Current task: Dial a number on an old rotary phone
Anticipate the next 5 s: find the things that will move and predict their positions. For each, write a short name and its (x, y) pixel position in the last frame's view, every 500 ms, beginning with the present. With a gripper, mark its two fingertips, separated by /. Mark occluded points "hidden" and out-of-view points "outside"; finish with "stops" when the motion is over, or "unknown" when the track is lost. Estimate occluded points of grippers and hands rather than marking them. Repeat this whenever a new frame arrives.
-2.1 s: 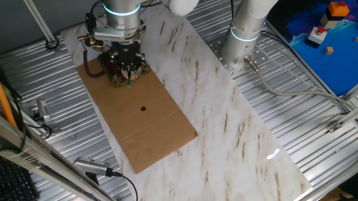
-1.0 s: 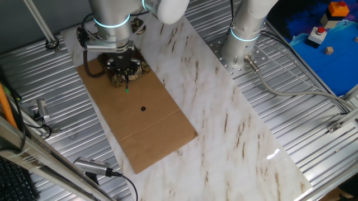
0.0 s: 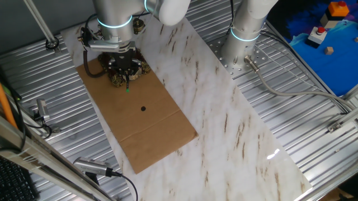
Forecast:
black stylus with green tip: (128, 83) (127, 83) (125, 84) (122, 86) (120, 88) stops
gripper: (129, 78)/(127, 78) (128, 78)/(126, 78) (127, 79)/(125, 79) (122, 81)/(121, 81) (122, 81)/(120, 81) (120, 82)/(119, 82) (120, 83)/(118, 84) (120, 84)/(118, 84) (119, 83)/(117, 83) (119, 82)/(117, 82) (124, 80)/(122, 79)

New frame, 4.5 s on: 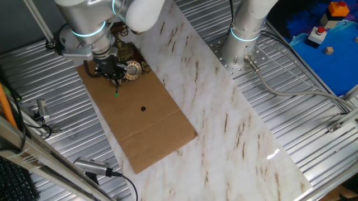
black stylus with green tip: (117, 88) (119, 87) (122, 86) (123, 86) (124, 87) (124, 86) (126, 83) (127, 80) stops
gripper: (119, 82)/(117, 82) (124, 80)/(123, 79) (125, 81)/(123, 81) (125, 81)/(124, 81) (125, 81)/(124, 81) (126, 81)/(124, 81) (128, 78)/(127, 78) (129, 75)/(127, 75) stops

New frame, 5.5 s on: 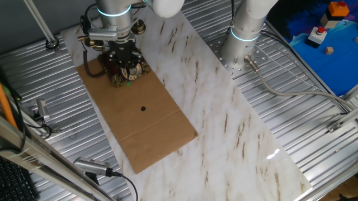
black stylus with green tip: (128, 77) (129, 75) (131, 74) (132, 73) (133, 73) (133, 73) (134, 74) stops
gripper: (130, 72)/(128, 72) (131, 71)/(130, 71) (133, 70)/(132, 70) (134, 70)/(133, 70) (135, 70)/(133, 70) (135, 70)/(134, 70) stops

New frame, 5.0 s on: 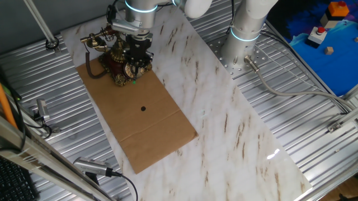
black stylus with green tip: (136, 75) (136, 75) (136, 77) (136, 79) (134, 83) (131, 91) (131, 97) (134, 99) (134, 100) (136, 99) (137, 97)
gripper: (137, 72)/(136, 71) (138, 72)/(136, 72) (139, 74)/(137, 73) (138, 77)/(137, 76) (136, 78)/(134, 78) (132, 87)/(130, 87) (132, 91)/(130, 91) (134, 93)/(132, 94) (135, 94)/(133, 94) (135, 93)/(134, 93) (138, 92)/(136, 92)

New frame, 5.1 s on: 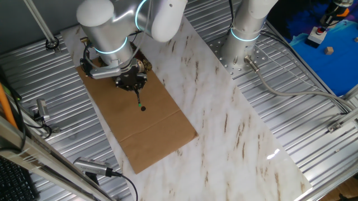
black stylus with green tip: (138, 97) (139, 97) (139, 96) (140, 95) (139, 94) (138, 93) (138, 91) (136, 90) (134, 88) (134, 84) (134, 79)
gripper: (138, 92)/(136, 92) (139, 91)/(137, 92) (139, 90)/(137, 91) (139, 90)/(138, 90) (138, 89)/(136, 90) (138, 87)/(136, 88) (137, 87)/(136, 87) (136, 86)/(134, 87) (133, 83)/(131, 84) (132, 79)/(131, 80) (133, 75)/(132, 76)

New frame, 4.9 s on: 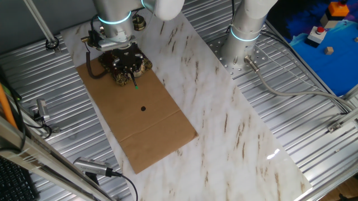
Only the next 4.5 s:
black stylus with green tip: (134, 80) (135, 77) (137, 74) stops
gripper: (133, 76)/(131, 76) (134, 73)/(133, 73) (136, 70)/(134, 71) stops

